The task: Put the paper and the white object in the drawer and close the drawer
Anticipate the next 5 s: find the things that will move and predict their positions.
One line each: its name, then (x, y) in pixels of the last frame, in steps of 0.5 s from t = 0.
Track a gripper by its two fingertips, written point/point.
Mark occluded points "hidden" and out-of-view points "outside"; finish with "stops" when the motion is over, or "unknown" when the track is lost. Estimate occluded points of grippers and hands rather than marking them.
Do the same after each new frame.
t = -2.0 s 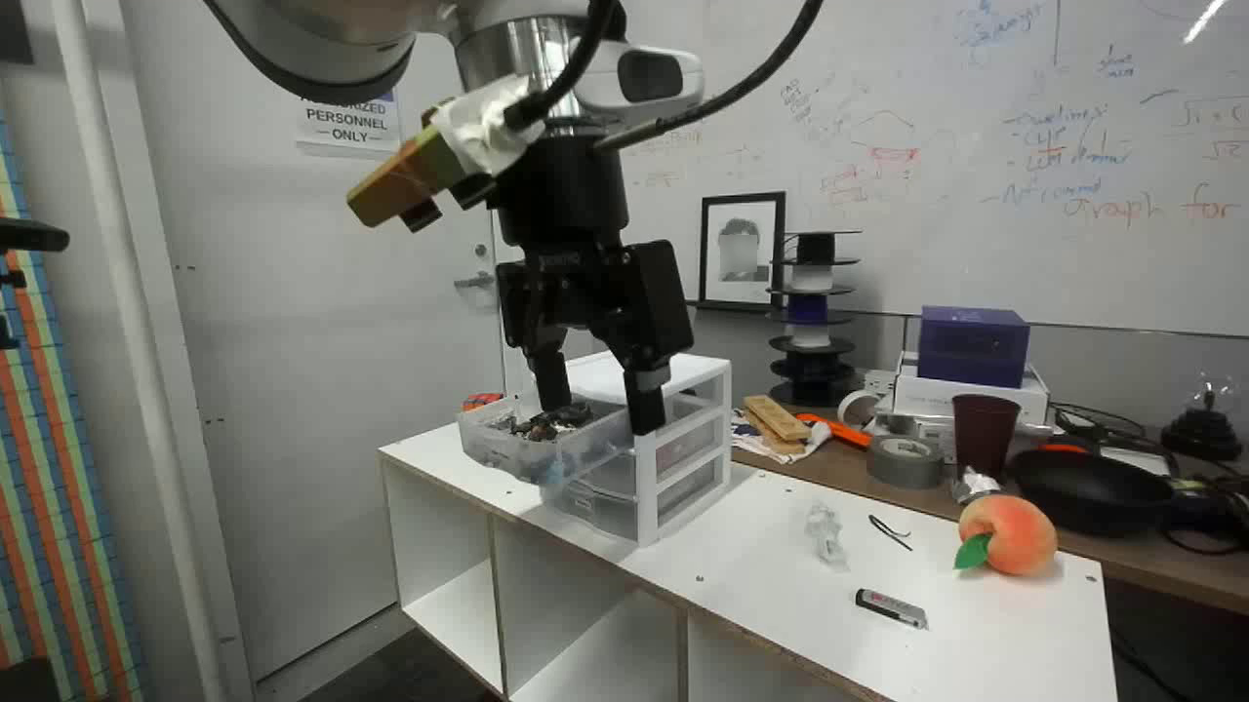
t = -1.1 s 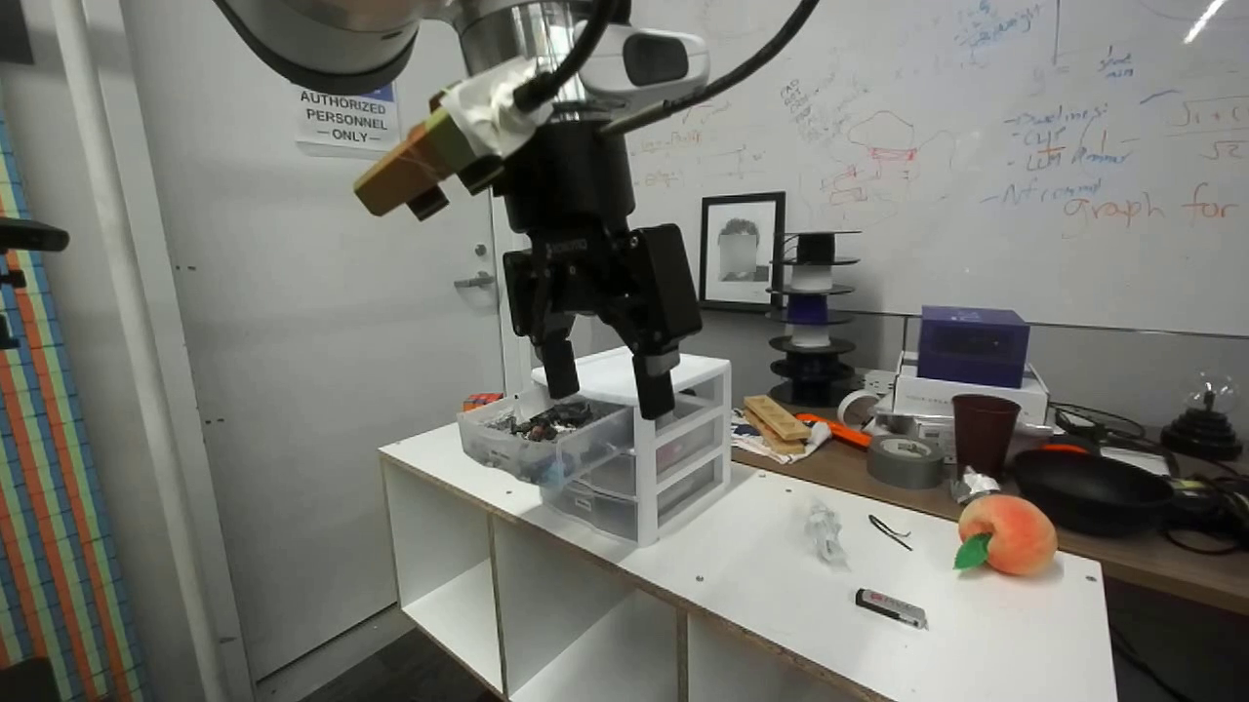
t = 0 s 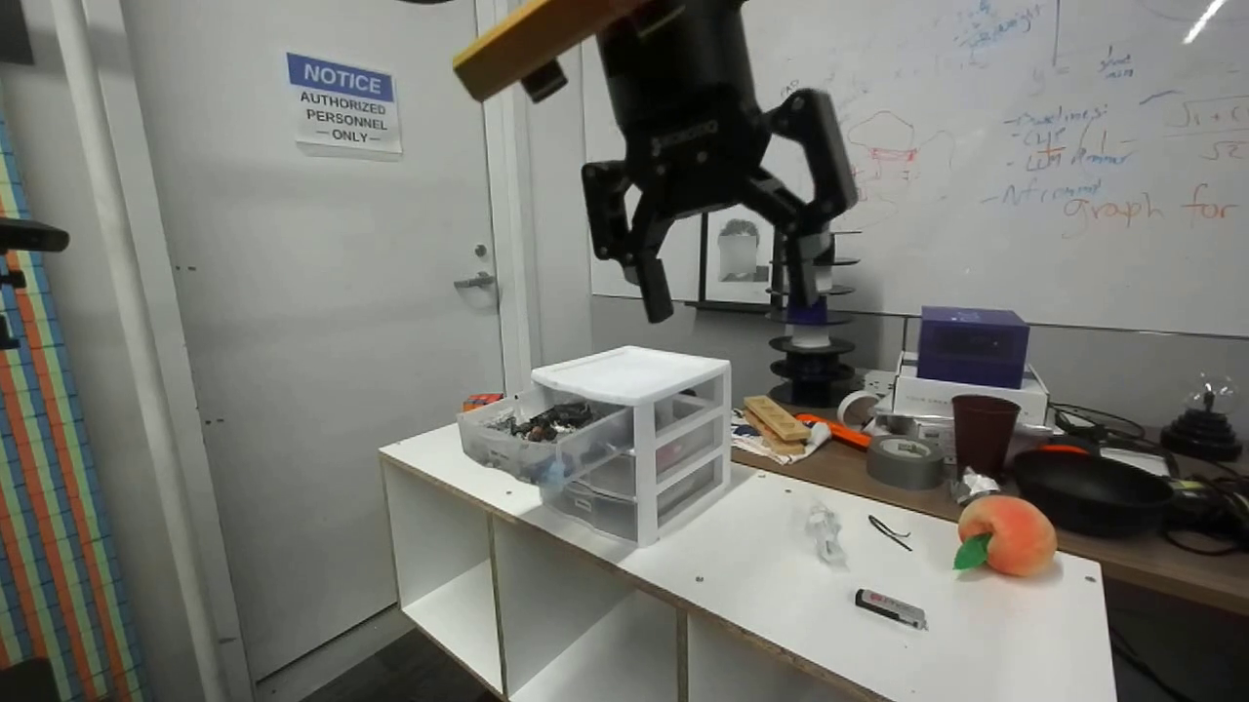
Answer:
crumpled white paper: (825, 532) (825, 532) (825, 532) (825, 532) (825, 532) (825, 532) (825, 532) (827, 531) (840, 516) (867, 479) (841, 398)
gripper: (801, 308)/(666, 323) (966, 278)/(805, 304) (939, 377)/(811, 382) (919, 428)/(811, 427) (916, 477)/(821, 474) (871, 492)/(786, 489) (860, 523)/(775, 516) (842, 538)/(798, 535) (833, 536)/(828, 535) (867, 493)/(862, 493) (851, 388)/(848, 389)

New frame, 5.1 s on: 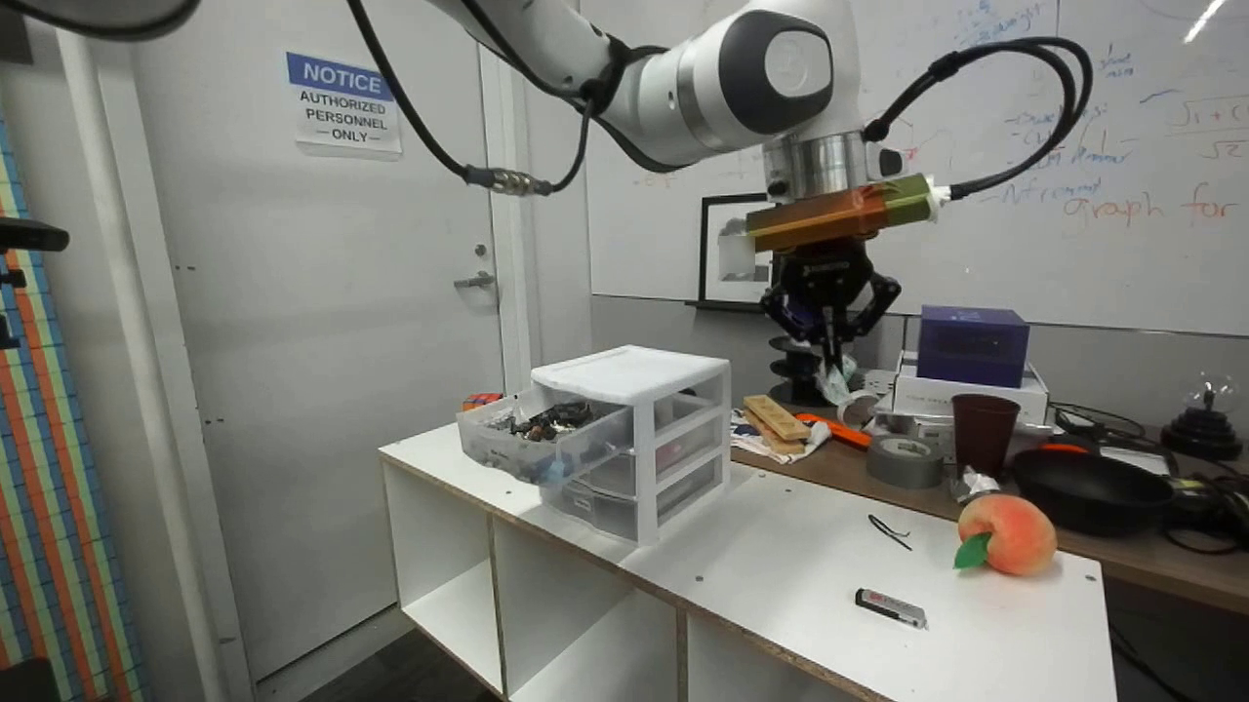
crumpled white paper: (835, 386) (757, 331) (619, 337) (569, 381) (559, 402) (558, 407) (556, 414) stops
gripper: (841, 381)/(837, 381) (760, 332)/(758, 332) (623, 338)/(620, 339) (566, 382)/(563, 382) (554, 404)/(552, 404) (574, 398)/(558, 401) (614, 360)/(551, 372) (763, 324)/(656, 330) (944, 441)/(810, 399) (925, 504)/(844, 439) (895, 534)/(867, 473)

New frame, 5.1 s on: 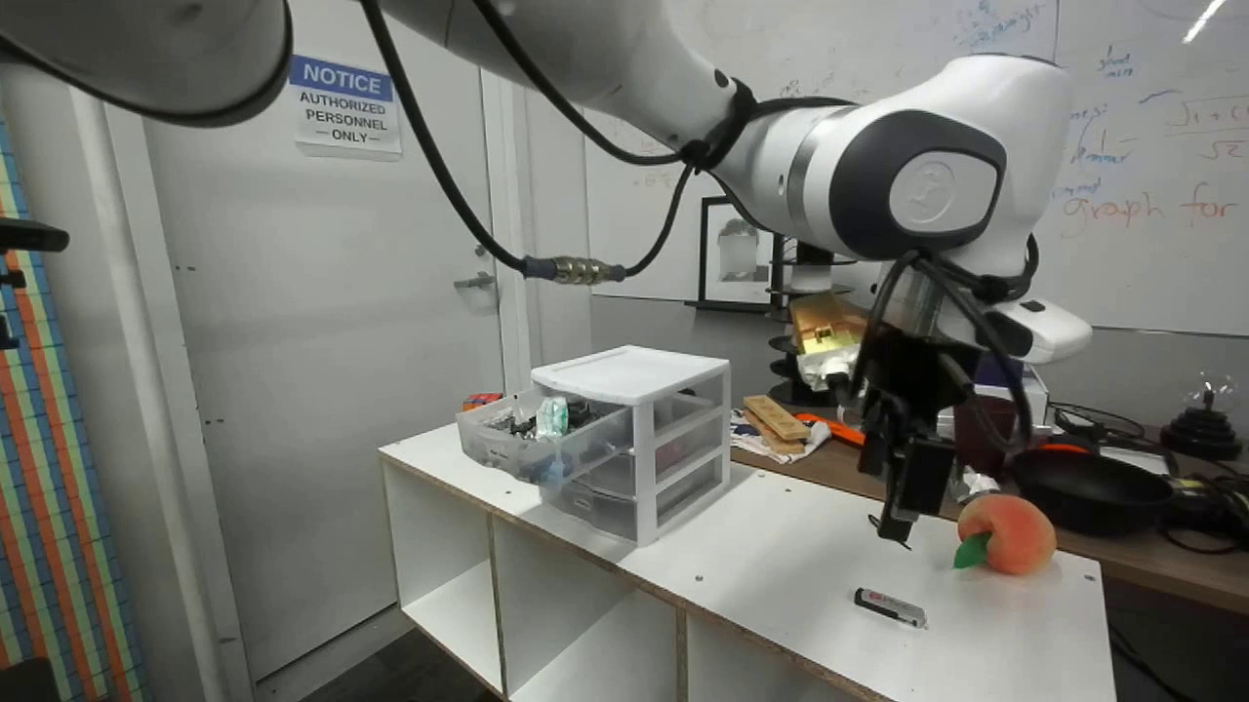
small black and white stick: (890, 608) (890, 608) (890, 608) (890, 608) (890, 608) (890, 605) (890, 601) (894, 592) (940, 489) (897, 371) (773, 341)
gripper: (892, 542)/(870, 482) (853, 579)/(869, 533) (871, 613)/(889, 571) (910, 625)/(916, 582) (903, 624)/(902, 580) (904, 630)/(902, 595) (915, 619)/(914, 607) (918, 615)/(916, 604) (986, 507)/(977, 497) (948, 371)/(932, 367) (800, 305)/(785, 306)

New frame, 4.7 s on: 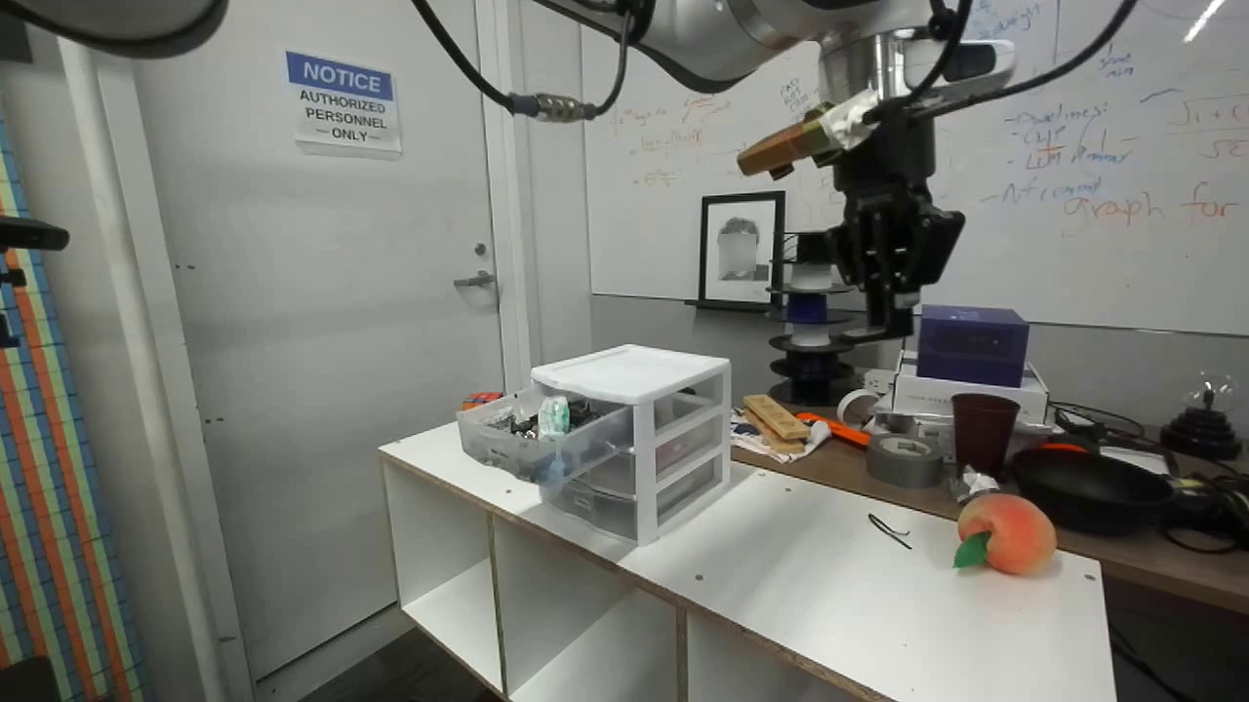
small black and white stick: (870, 333) (724, 345) (578, 356) (512, 401) (522, 410) (537, 393) (530, 418) stops
gripper: (904, 341)/(888, 338) (743, 301)/(727, 303) (591, 336)/(576, 340) (523, 403)/(508, 408) (547, 408)/(533, 410) (554, 384)/(541, 385) (576, 373)/(545, 375) (577, 363)/(521, 368) (473, 349)/(423, 357) (454, 394)/(402, 396) (475, 453)/(422, 447)

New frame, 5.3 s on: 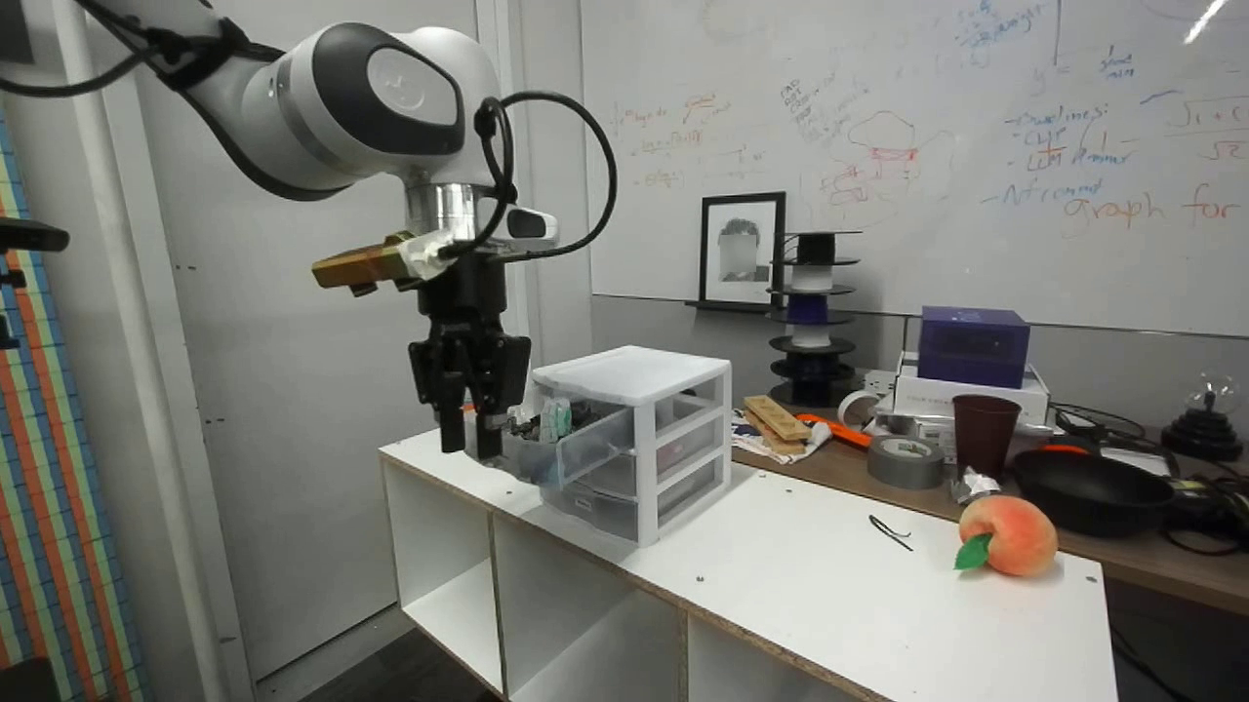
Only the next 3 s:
clear plastic drawer: (546, 433) (551, 431) (582, 420) (622, 406) stops
gripper: (492, 456)/(456, 451) (492, 456)/(491, 456) (527, 439)/(526, 439) (575, 430)/(575, 430) (592, 420)/(592, 420) (593, 418)/(592, 418) (584, 332)/(583, 332)

